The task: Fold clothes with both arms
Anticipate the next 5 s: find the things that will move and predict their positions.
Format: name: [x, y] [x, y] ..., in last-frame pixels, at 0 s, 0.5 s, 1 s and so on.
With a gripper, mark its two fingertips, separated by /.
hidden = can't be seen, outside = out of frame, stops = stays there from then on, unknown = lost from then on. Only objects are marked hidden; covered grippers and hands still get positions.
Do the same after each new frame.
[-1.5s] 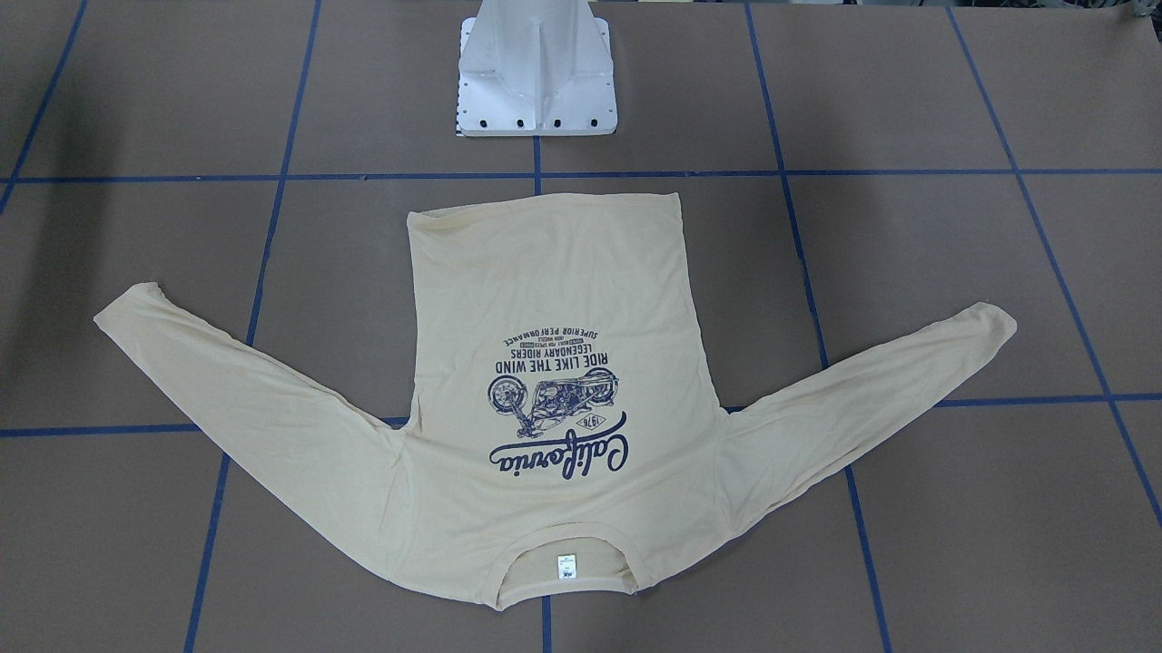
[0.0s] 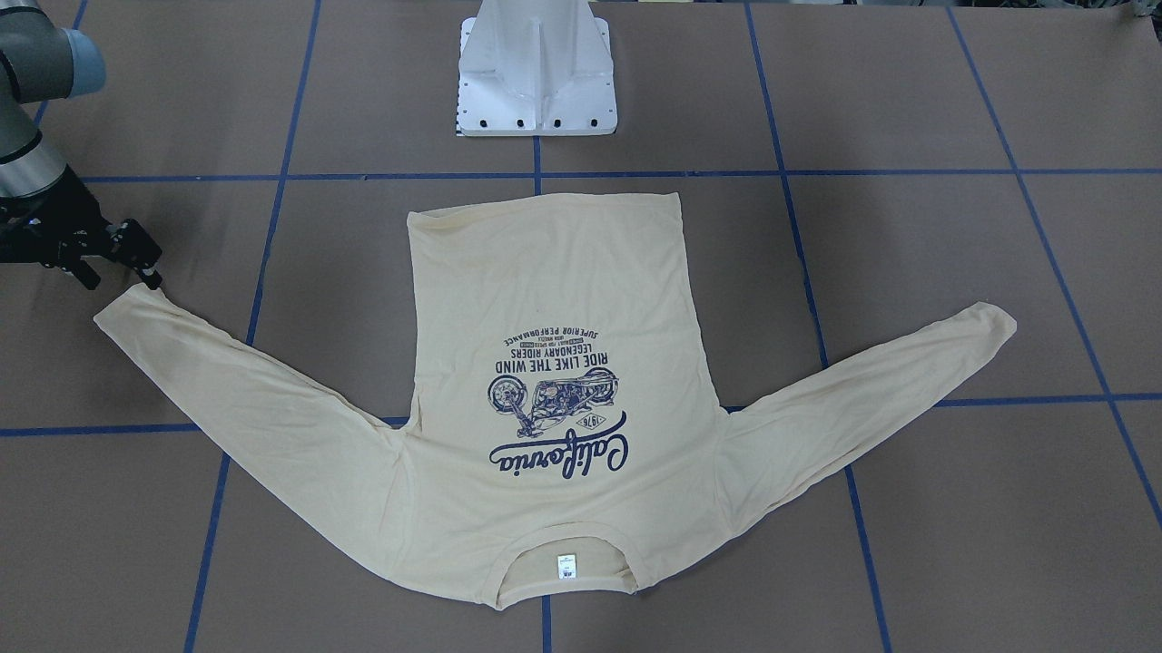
cream long-sleeved printed shirt: [552, 410] [552, 410] [552, 410] [552, 410] [552, 410] [552, 410] [559, 412] [568, 413] [580, 414] [592, 414] [599, 414]
robot's right gripper: [155, 286]/[98, 286] [164, 292]/[116, 292] [170, 291]/[132, 292] [163, 289]/[136, 290] [148, 287]/[147, 287] [122, 297]/[121, 297] [153, 325]/[152, 325] [276, 342]/[275, 342] [466, 376]/[465, 376] [660, 400]/[659, 400] [726, 388]/[724, 388]

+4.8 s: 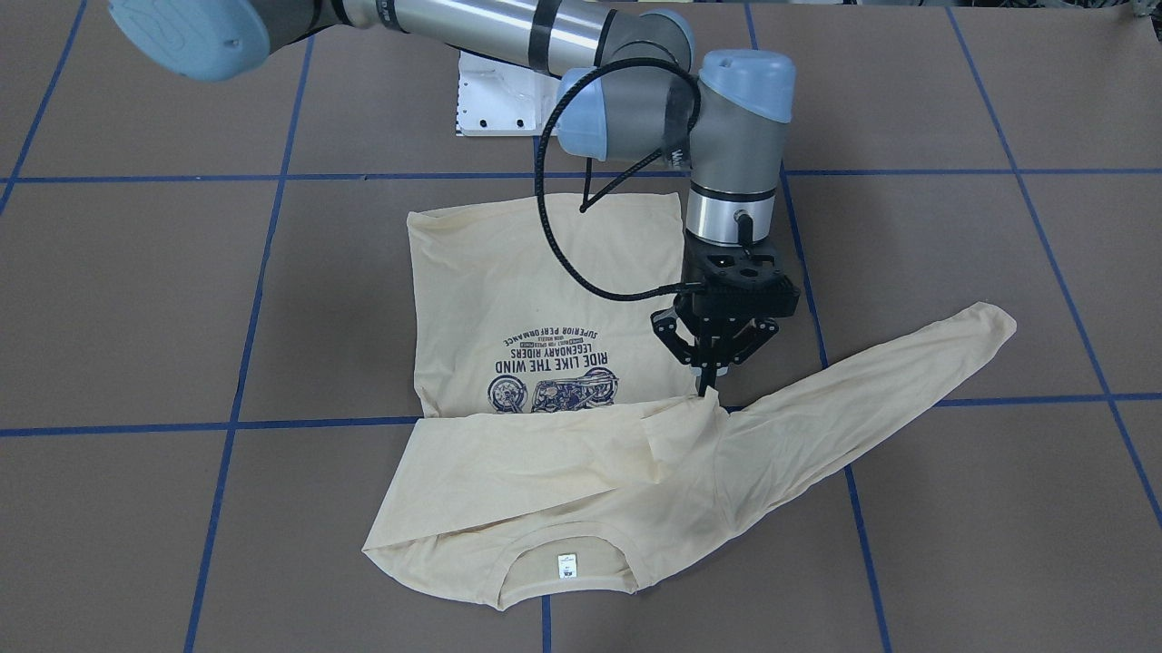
robot's left gripper: outside outside outside outside outside/[1122, 206] [1137, 258]/[1059, 239] [1111, 299]/[1042, 287] [1071, 316]/[1014, 312] [1053, 330]/[1003, 325] [1030, 335]/[986, 330] [1014, 335]/[982, 331]
robot's right gripper: [703, 395]/[701, 395] [743, 381]/[731, 380] [802, 359]/[734, 359] [754, 354]/[672, 351] [565, 352]/[480, 354] [299, 308]/[204, 323] [90, 272]/outside [1, 245]/outside stops

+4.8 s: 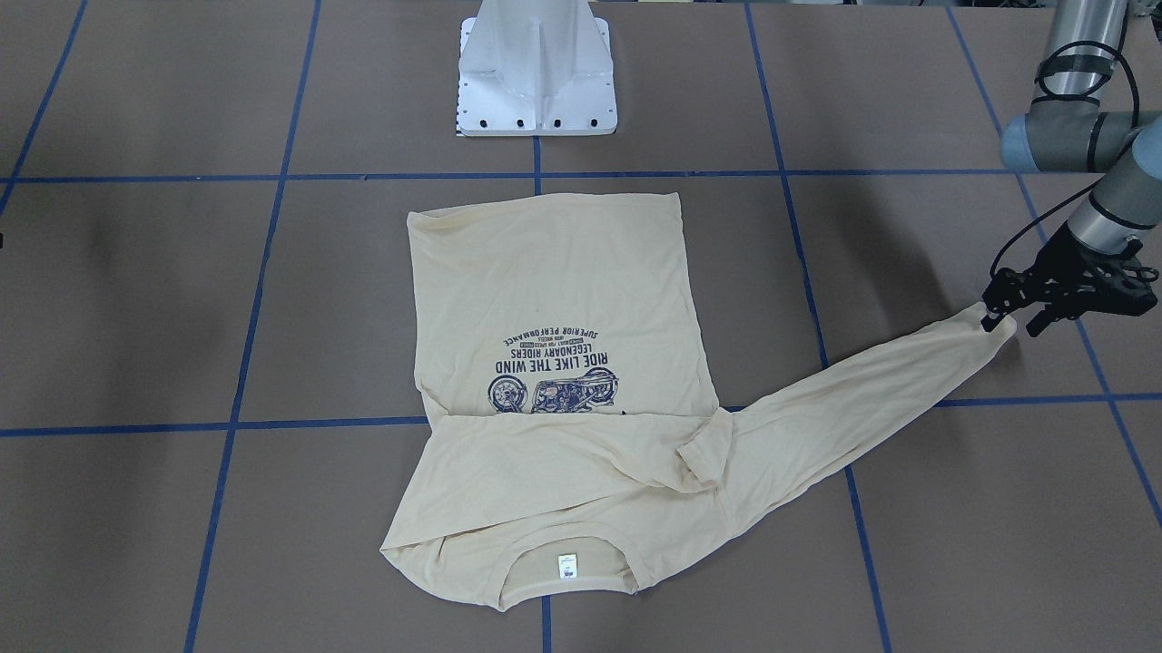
cream long-sleeved printed shirt: [599, 414] [599, 414] [599, 414] [599, 414] [593, 414] [587, 414] [574, 414] stops
robot's left gripper: [1019, 335]/[983, 331] [1012, 334]/[983, 330] [1005, 331]/[991, 329] [974, 321]/[973, 320] [917, 317]/[915, 317] [823, 303]/[821, 303] [675, 331]/[673, 331] [508, 351]/[506, 352] [472, 405]/[459, 412] [457, 399]/[397, 430] [504, 346]/[430, 361]
robot's right gripper: outside outside outside outside outside outside outside outside outside outside [59, 253]/outside

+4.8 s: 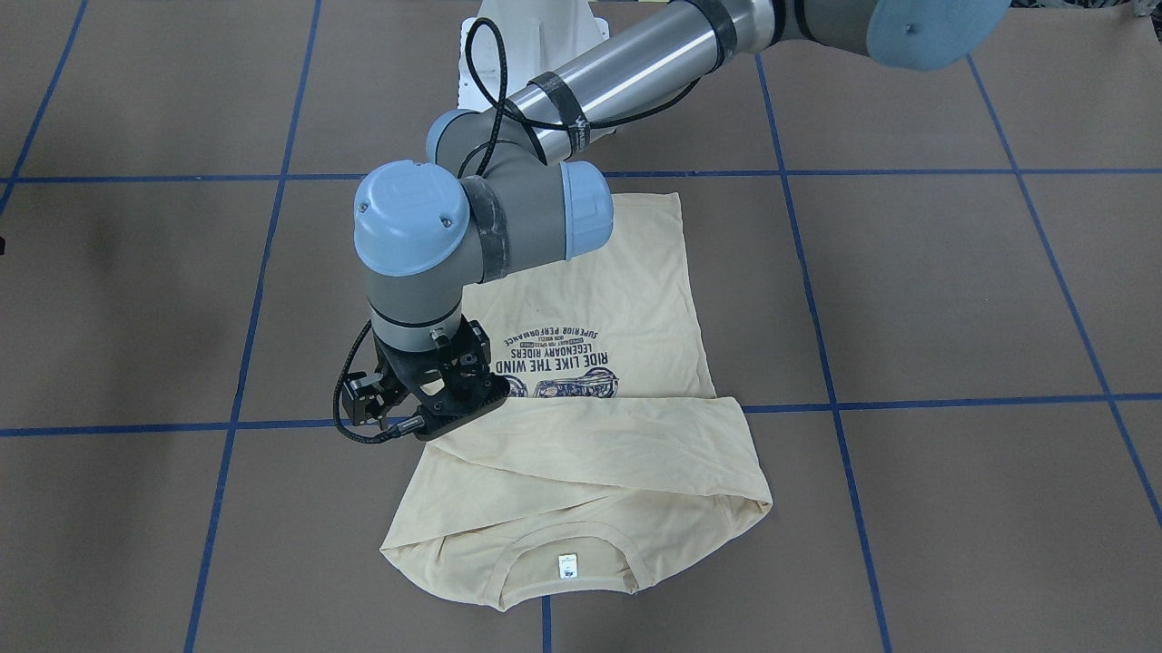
robot's left gripper: [466, 377]/[392, 403] [570, 310]/[500, 315] [642, 235]/[580, 231] [680, 208]/[625, 202] [685, 203]/[638, 200] [678, 209]/[646, 208] [671, 207]/[650, 206] [661, 203]/[660, 203] stops
robot's right gripper: [9, 251]/outside [147, 240]/[69, 255] [310, 192]/[244, 199] [374, 164]/[314, 168] [404, 161]/[342, 163] [408, 161]/[346, 163] [408, 161]/[346, 163] [405, 172]/[344, 172] [419, 191]/[361, 193] [437, 211]/[387, 211] [437, 222]/[398, 218]

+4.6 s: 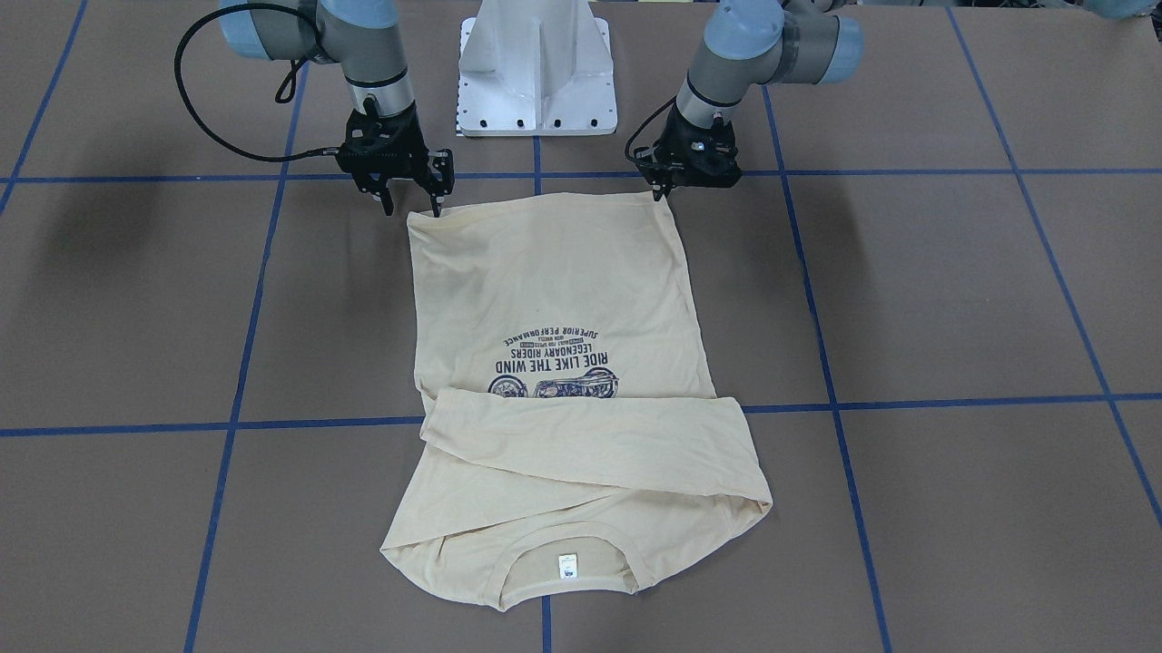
cream long-sleeved printed shirt: [566, 410] [566, 410] [566, 410] [566, 410] [566, 410] [565, 393] [562, 366] [558, 340] [558, 323] [558, 312] [559, 301]
robot's left gripper: [658, 201]/[656, 201] [656, 199]/[654, 198] [656, 198]/[654, 198] [656, 198]/[654, 198] [655, 197]/[653, 197] [654, 197]/[653, 197] [650, 190]/[649, 190] [636, 127]/[635, 127] [644, 17]/[643, 17] [657, 32]/[655, 32] [668, 150]/[666, 150]
robot's right gripper: [437, 215]/[391, 214] [435, 224]/[403, 220] [437, 226]/[409, 222] [435, 229]/[406, 224] [432, 234]/[399, 228] [432, 230]/[406, 225] [422, 222]/[421, 222] [405, 171]/[404, 171] [398, 49]/[397, 49] [400, 67]/[399, 67] [420, 196]/[419, 196]

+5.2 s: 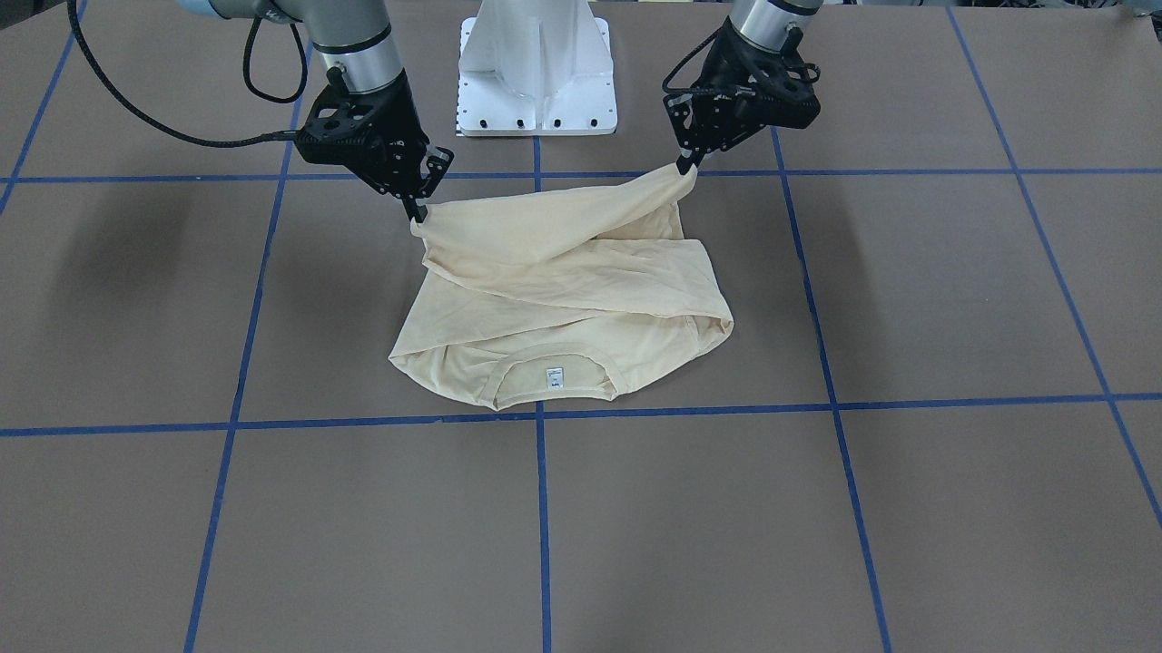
robot's left gripper: [683, 174]/[681, 174] [707, 236]/[705, 236] [704, 300]/[703, 300] [713, 304]/[691, 304] [732, 263]/[672, 258] [699, 218]/[644, 212] [684, 212]/[641, 208] [681, 213]/[645, 211] [679, 215]/[647, 213] [666, 215]/[657, 214] [674, 218]/[673, 218]
robot's right gripper: [421, 219]/[419, 218] [428, 274]/[426, 274] [428, 325]/[427, 325] [432, 341]/[404, 338] [412, 347]/[345, 343] [381, 356]/[312, 354] stops

